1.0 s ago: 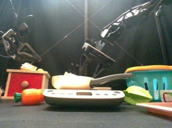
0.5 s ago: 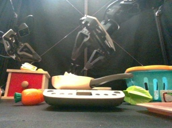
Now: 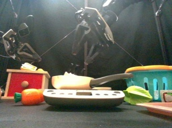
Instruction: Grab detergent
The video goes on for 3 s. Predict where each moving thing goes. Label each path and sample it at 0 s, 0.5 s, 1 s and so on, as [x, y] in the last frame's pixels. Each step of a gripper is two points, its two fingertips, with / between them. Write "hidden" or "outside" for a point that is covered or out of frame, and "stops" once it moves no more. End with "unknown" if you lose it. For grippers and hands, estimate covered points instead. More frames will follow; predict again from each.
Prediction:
cream toy pan with gray handle: [83, 81] [83, 81] [83, 82] [83, 82] [85, 82] [87, 82] [88, 83]
right gripper: [74, 54]/[86, 64] [76, 70]/[84, 74] [74, 78]/[82, 80] [72, 83]/[81, 84] [72, 83]/[79, 83] [71, 80]/[77, 80] [71, 78]/[75, 77]

